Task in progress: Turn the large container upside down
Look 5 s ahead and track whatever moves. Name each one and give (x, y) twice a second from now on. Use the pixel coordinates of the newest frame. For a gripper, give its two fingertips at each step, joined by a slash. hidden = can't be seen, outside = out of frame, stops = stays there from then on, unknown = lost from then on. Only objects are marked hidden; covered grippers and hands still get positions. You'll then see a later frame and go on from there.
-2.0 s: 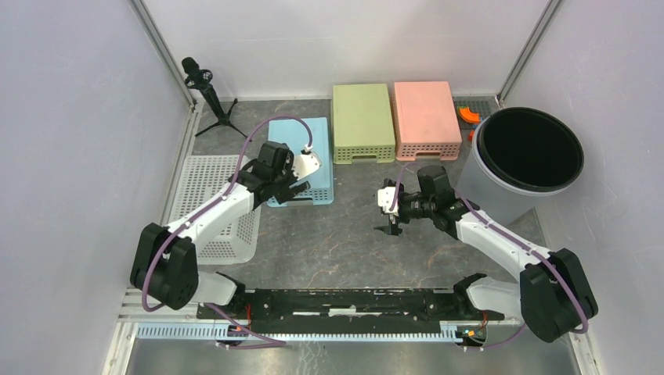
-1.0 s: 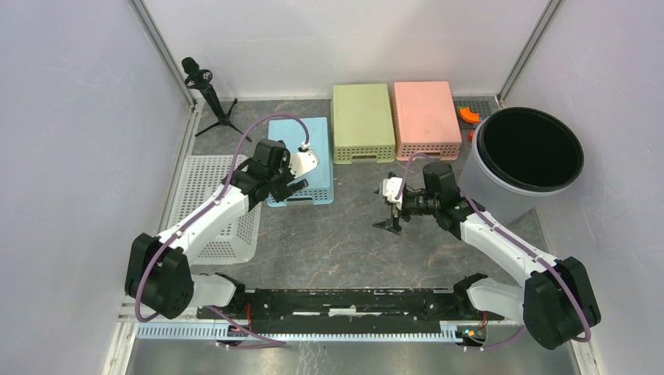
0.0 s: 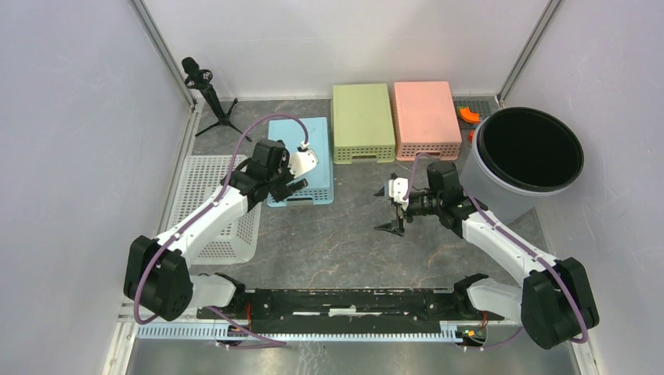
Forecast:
blue perforated basket: (301, 162) (301, 162) (301, 162) (301, 162) (301, 162) (301, 162) (301, 162) (301, 162) (301, 158) (301, 146) (300, 136)
robot's left gripper: (269, 160)/(285, 185) (269, 160)/(285, 186) (269, 160)/(285, 186) (270, 160)/(286, 186) (271, 161)/(286, 186) (271, 161)/(287, 186) (275, 163)/(289, 188) (280, 172)/(292, 198) (279, 168)/(291, 193) (281, 153)/(293, 178) (281, 141)/(291, 165)
robot's right gripper: (374, 227)/(374, 196) (375, 226)/(375, 195) (374, 225)/(375, 194) (373, 220)/(376, 190) (376, 224)/(376, 193) (376, 222)/(377, 191) (376, 219)/(377, 190) (374, 211)/(379, 182) stops

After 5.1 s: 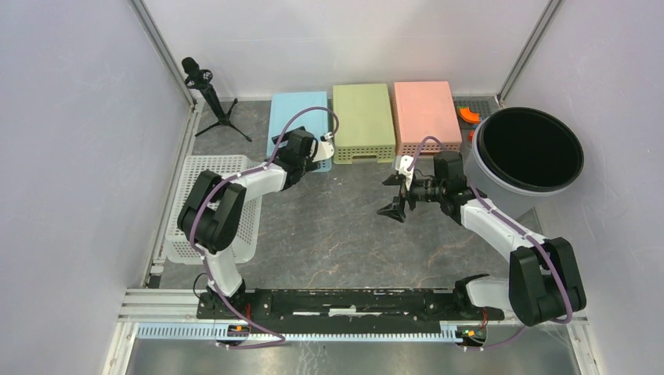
robot's left gripper: (280, 137)/(290, 161) (279, 130)/(291, 153) (281, 129)/(292, 152) (276, 132)/(288, 156) (266, 174)/(283, 203) (266, 215)/(280, 246) (270, 223)/(284, 253) stops
robot's right gripper: (377, 211)/(383, 184) (378, 211)/(383, 185) (378, 214)/(383, 187) (379, 214)/(383, 187) (387, 194)/(394, 162) (467, 138)/(509, 111) (474, 147)/(510, 121) (511, 110)/(550, 90) (484, 155)/(516, 134) (478, 160)/(498, 147) (480, 155)/(486, 151)

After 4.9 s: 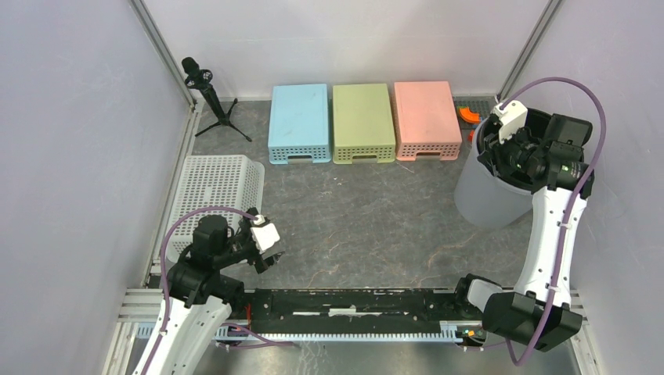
large black bucket: (523, 159) (524, 152) (565, 119) (488, 81) (430, 106) (393, 164) (359, 180) (348, 189) (347, 179) (331, 193) (334, 196)
robot's left gripper: (270, 221)/(284, 251) (270, 220)/(284, 249) (270, 220)/(285, 250) (272, 221)/(285, 250) (260, 172)/(282, 200) (265, 169)/(288, 194) (274, 197)/(288, 221) (271, 187)/(287, 208) (282, 184)/(297, 204) (294, 162)/(310, 182) (282, 143)/(304, 165)
robot's right gripper: (479, 156)/(488, 151) (490, 150)/(490, 150) (527, 116)/(527, 116) (533, 66)/(533, 66) (474, 103)/(474, 103) (408, 135)/(408, 135) (381, 154)/(381, 154) (386, 166)/(389, 165) (388, 170)/(391, 168) (376, 173)/(378, 172) (371, 189)/(372, 188)

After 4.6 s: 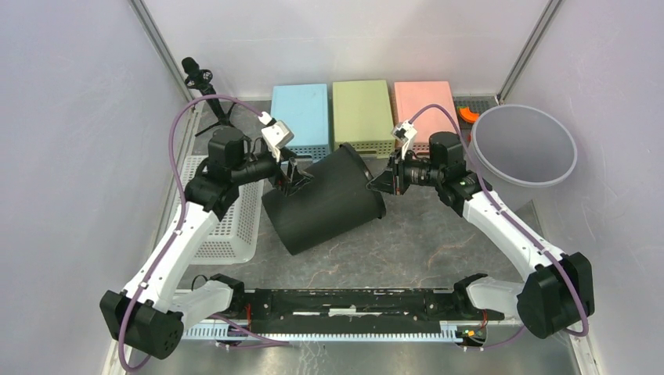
large black bucket: (325, 200) (338, 194) (350, 189) (353, 186) (355, 183) (358, 186) (342, 184) (319, 202) (339, 196) stops
robot's left gripper: (297, 156)/(313, 177) (265, 144)/(289, 170) (272, 182)/(288, 207) (284, 173)/(302, 195) (287, 177)/(304, 198) (288, 183)/(305, 204) (289, 164)/(307, 186) (298, 145)/(315, 169) (304, 155)/(320, 176) (297, 147)/(316, 168) (272, 137)/(299, 154)
robot's right gripper: (368, 184)/(370, 183) (386, 182)/(387, 182) (394, 178)/(396, 177) (395, 171)/(403, 165) (400, 165)/(404, 162) (399, 161)/(400, 160) (397, 161)/(398, 161) (379, 200)/(380, 200) (381, 198)/(383, 195) (443, 139)/(462, 124) (455, 178)/(476, 163)

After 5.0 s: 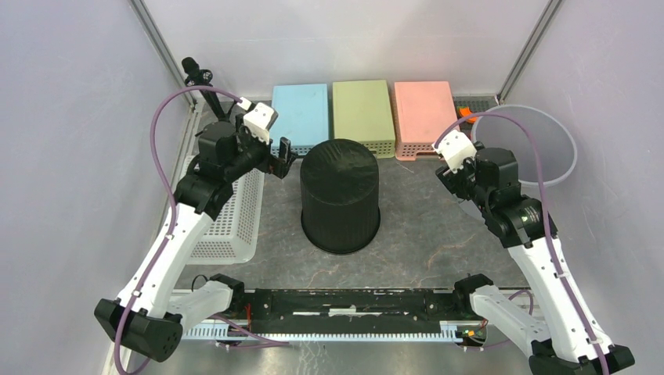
large black bucket: (340, 196) (340, 196) (340, 196) (340, 196) (354, 199) (409, 207) (444, 212) stops
large grey bucket: (515, 162) (515, 162) (514, 161) (514, 161) (559, 127) (555, 79) (476, 69) (387, 104) (331, 166) (337, 177) (334, 180)
robot's left gripper: (269, 138)/(297, 153) (254, 140)/(282, 154) (263, 158)/(288, 174) (275, 163)/(297, 181) (290, 166)/(308, 185) (365, 159)/(379, 180) (301, 118)/(326, 131) (250, 150)/(277, 176) (255, 180)/(271, 214) (257, 192)/(272, 226) (256, 188)/(272, 222)
robot's right gripper: (456, 178)/(477, 163) (465, 168)/(490, 153) (478, 165)/(495, 154) (477, 174)/(479, 173) (499, 158)/(500, 157) (532, 96)/(534, 95) (470, 97)/(471, 96) (377, 115)/(378, 114) (334, 201)/(334, 200) (339, 220)/(338, 197) (389, 214)/(393, 178)

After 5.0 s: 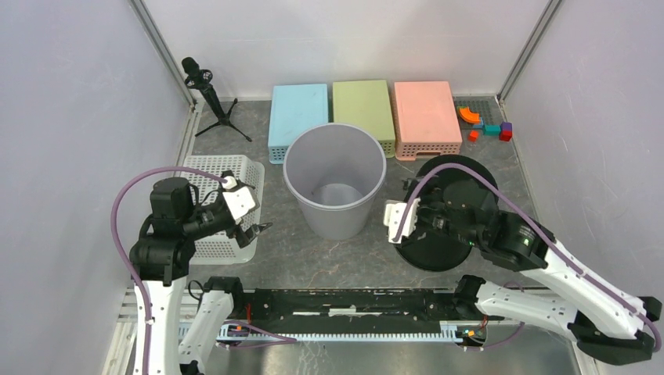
large black bucket: (444, 212) (466, 203) (487, 195) (502, 190) (511, 187) stops
large grey bucket: (334, 180) (334, 180) (334, 180) (334, 180) (334, 180) (334, 180) (334, 180) (337, 178) (343, 177) (350, 194) (359, 191)
robot's left gripper: (256, 188)/(272, 221) (255, 185)/(273, 217) (257, 183)/(275, 215) (260, 181)/(276, 214) (260, 181)/(277, 213) (257, 174)/(275, 203) (254, 178)/(274, 205) (254, 177)/(274, 204) (252, 169)/(272, 199) (251, 166)/(273, 182) (263, 172)/(284, 183)
robot's right gripper: (393, 214)/(399, 179) (432, 200)/(446, 170) (460, 192)/(477, 164) (481, 187)/(500, 160) (450, 175)/(465, 139) (389, 212)/(384, 176) (352, 216)/(346, 188) (337, 217)/(337, 216) (357, 185)/(357, 184) (376, 183)/(376, 183) (386, 175)/(391, 172)

